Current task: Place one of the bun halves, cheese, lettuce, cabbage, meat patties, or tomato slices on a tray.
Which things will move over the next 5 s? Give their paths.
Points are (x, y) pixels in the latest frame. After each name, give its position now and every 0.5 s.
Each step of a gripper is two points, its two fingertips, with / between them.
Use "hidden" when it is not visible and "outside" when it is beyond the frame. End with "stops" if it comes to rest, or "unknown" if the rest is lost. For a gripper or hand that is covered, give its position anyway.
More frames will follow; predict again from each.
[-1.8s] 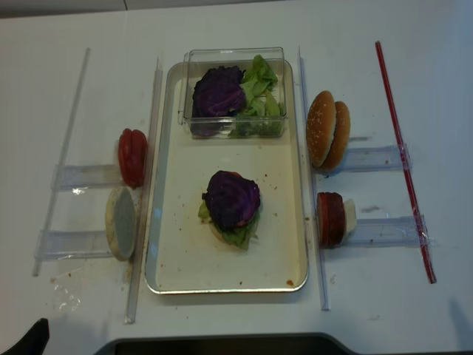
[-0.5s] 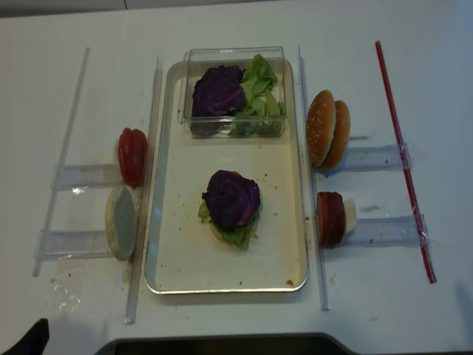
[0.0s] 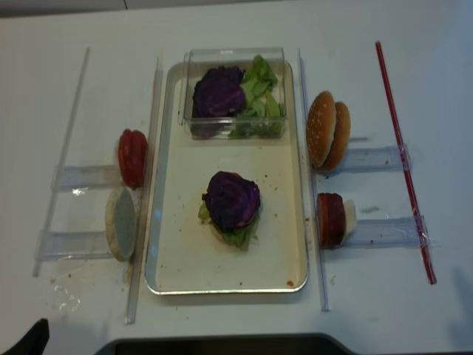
right gripper: outside outside (456, 146)/(472, 155) (441, 119)/(470, 129) (424, 72)/(461, 83) (411, 26)/(447, 40) (384, 40)/(419, 53) (357, 53)/(391, 66) (351, 45)/(382, 58) (341, 45)/(370, 56) (323, 62)/(352, 69)

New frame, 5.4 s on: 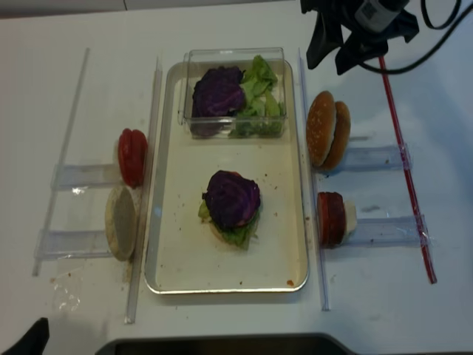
right gripper: (309, 64)/(338, 70) (310, 75)/(339, 80) (311, 87)/(339, 91) (314, 94)/(339, 98) (314, 103)/(338, 106) (311, 115)/(337, 114) (308, 122)/(337, 119) (308, 125)/(335, 121) (309, 125)/(333, 121) (309, 124)/(332, 121) (309, 120)/(332, 117)

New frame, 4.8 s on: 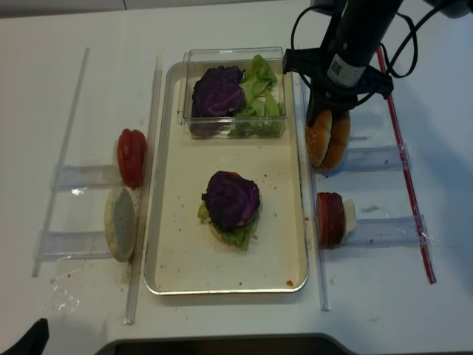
sesame bun top: (319, 129) (318, 122) (313, 119) (300, 116) (269, 99) (237, 58) (238, 65) (251, 129) (247, 169) (237, 175) (232, 183)
right gripper: (309, 124)/(332, 121) (308, 115)/(332, 112) (302, 112)/(325, 108) (289, 108)/(313, 105) (260, 88)/(287, 87) (231, 38)/(263, 47) (234, 44)/(265, 58) (248, 113)/(276, 127) (244, 155)/(272, 169) (235, 161)/(263, 175) (229, 170)/(257, 183)

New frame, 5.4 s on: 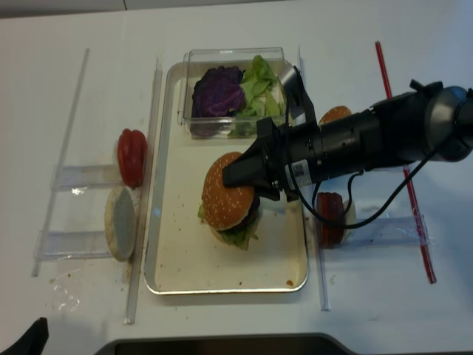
sesame bun top: (228, 191) (230, 196) (232, 201) (233, 202) (234, 201) (240, 198) stops
right gripper: (225, 177)/(253, 190) (224, 177)/(254, 195) (222, 177)/(256, 200) (219, 171)/(259, 203) (221, 172)/(260, 202) (228, 169)/(265, 198) (228, 174)/(266, 200) (229, 174)/(265, 195) (233, 176)/(266, 194) (236, 178)/(266, 193) (238, 177)/(266, 189)

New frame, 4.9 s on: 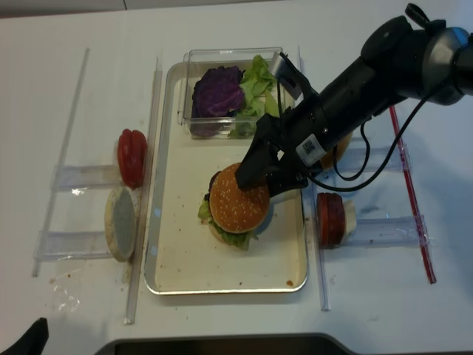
right gripper: (239, 180)/(267, 192) (238, 168)/(264, 180) (239, 159)/(265, 170) (240, 151)/(267, 161) (242, 142)/(269, 152) (261, 142)/(290, 147) (286, 144)/(316, 143) (313, 137)/(345, 131) (351, 111)/(386, 102) (391, 74)/(431, 66) (421, 45)/(459, 44)

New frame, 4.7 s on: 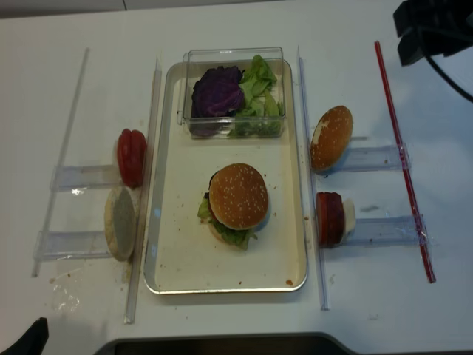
right gripper: (402, 59)/(444, 51) (435, 34)/(471, 39) outside outside outside outside outside outside outside outside outside

